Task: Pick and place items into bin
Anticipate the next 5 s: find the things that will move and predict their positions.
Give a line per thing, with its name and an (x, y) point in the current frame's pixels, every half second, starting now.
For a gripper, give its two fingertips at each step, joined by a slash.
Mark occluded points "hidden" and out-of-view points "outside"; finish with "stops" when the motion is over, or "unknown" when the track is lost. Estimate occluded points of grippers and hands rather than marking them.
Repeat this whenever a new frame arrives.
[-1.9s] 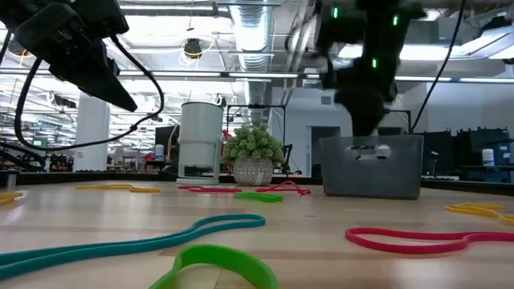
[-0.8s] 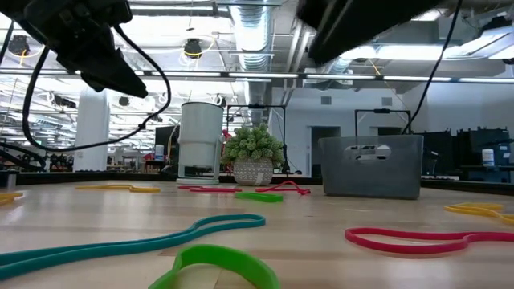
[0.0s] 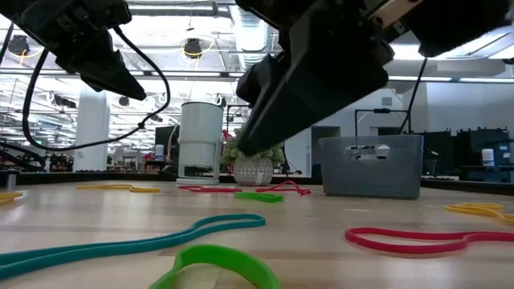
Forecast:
teal rubber band: (128, 245) (128, 245) (128, 247) (128, 243) (128, 244) (224, 193) (320, 143) (341, 78) (341, 119) (358, 153) (361, 165)
robot's right gripper: (259, 149)/(248, 153) (249, 215)/(242, 214) (274, 256)/(263, 252) (320, 274)/(304, 270) (313, 273)/(304, 271) (326, 126)/(326, 127) (335, 61)/(335, 61) (346, 33)/(346, 33) (353, 90)/(353, 90) (375, 148)/(375, 148) (366, 172)/(366, 172)

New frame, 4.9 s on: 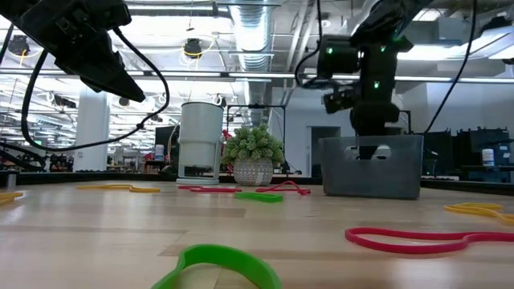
red rubber band: (284, 189) (284, 189) (284, 189) (284, 189) (284, 189) (284, 189) (284, 189) (284, 189) (290, 178) (297, 164) (311, 124)
yellow rubber band: (119, 188) (119, 188) (119, 188) (119, 188) (119, 188) (119, 188) (123, 186) (128, 187) stops
robot's left gripper: (143, 99)/(141, 95) (143, 99)/(141, 96) (143, 100)/(140, 96) (143, 99)/(141, 96) (176, 82)/(177, 78) (224, 134)/(227, 131) (250, 167)/(254, 167) (276, 148)/(279, 150) (287, 183)/(291, 187) (288, 186)/(288, 186) (315, 85)/(315, 85)
robot's right gripper: (363, 164)/(363, 164) (372, 188)/(371, 187) (372, 134)/(372, 134) (389, 78)/(387, 82) (398, 1)/(395, 6) (397, 34)/(393, 41) (388, 85)/(384, 90) (385, 83)/(381, 87) (385, 83)/(381, 87) (386, 86)/(382, 90) (387, 90)/(383, 94)

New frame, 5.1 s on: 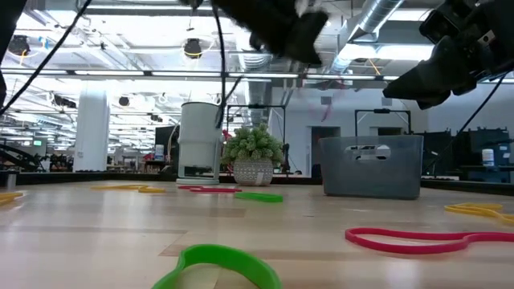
red rubber band: (320, 95) (355, 85) (352, 100) (347, 128) (352, 141) (358, 154) hidden hidden hidden hidden hidden
robot's left gripper: (321, 61)/(321, 61) (338, 55)/(338, 55) (343, 57)/(343, 57) (357, 105)/(357, 105) (357, 143)/(357, 143) (356, 142)/(360, 141) (360, 142)/(366, 140) (341, 140)/(347, 140) (306, 73)/(310, 71) (188, 52)/(190, 55) (141, 127)/(143, 130)
robot's right gripper: (387, 90)/(383, 94) (387, 77)/(383, 82) (380, 68)/(378, 73) (380, 68)/(377, 72) (380, 68)/(377, 72) (380, 68)/(377, 72) (380, 68)/(377, 72) (380, 68)/(377, 73) (381, 73)/(378, 77) (377, 94)/(376, 98) (369, 110)/(368, 113)

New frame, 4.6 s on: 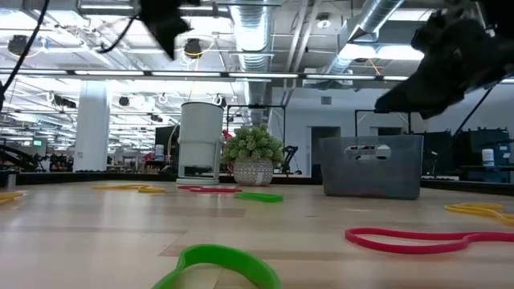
yellow rubber band: (129, 189) (129, 189) (129, 189) (131, 189) (132, 189) (136, 189) (142, 189) stops
robot's left gripper: (167, 57)/(169, 61) (160, 136)/(161, 137) (206, 149)/(208, 149) (216, 196)/(219, 197) (214, 203)/(214, 203) (264, 134)/(264, 134) (217, 172)/(217, 172) (218, 178)/(218, 178) (221, 175)/(221, 175) (221, 173)/(222, 175) (218, 197)/(221, 200)
robot's right gripper: (376, 104)/(375, 108) (363, 94)/(362, 99) (352, 71)/(351, 77) (351, 91)/(350, 95) stops

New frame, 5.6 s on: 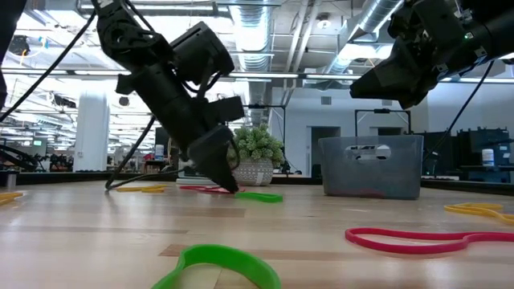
red rubber band: (212, 189) (264, 161) (325, 108) (344, 131) (354, 136) hidden hidden hidden hidden hidden hidden
robot's left gripper: (237, 193)/(237, 193) (287, 141)/(287, 141) (340, 56)/(340, 56) (353, 95)/(353, 95) (358, 90)/(358, 90) (350, 141)/(350, 141) (324, 21)/(324, 21) outside outside outside outside
robot's right gripper: (350, 90)/(350, 95) (350, 90)/(350, 95) (344, 91)/(346, 94) (361, 56)/(363, 60) (366, 52)/(367, 56) (366, 53)/(367, 58) (367, 57)/(368, 61) (370, 53)/(369, 59) (370, 54)/(369, 60) (368, 55)/(367, 61) (352, 51)/(353, 55)

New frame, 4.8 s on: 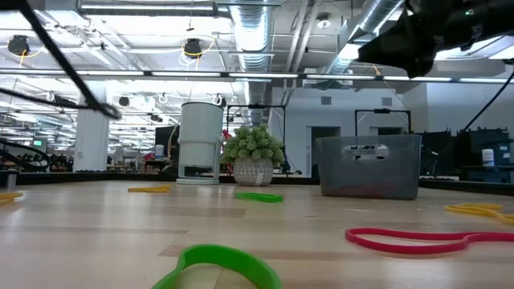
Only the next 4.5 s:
red rubber band: hidden hidden hidden hidden hidden (279, 114) (351, 108) (364, 126) (360, 159) hidden
robot's left gripper: outside outside outside outside (107, 162)/(108, 162) (314, 99)/(314, 99) (344, 80)/(344, 80) (359, 122)/(359, 122) (345, 144)/(347, 143) (348, 130)/(353, 128)
robot's right gripper: (357, 54)/(358, 58) (348, 54)/(350, 58) (344, 50)/(345, 55) (344, 50)/(345, 55) (344, 50)/(345, 55) (348, 55)/(349, 60) (378, 60)/(380, 64) (374, 72)/(376, 75) stops

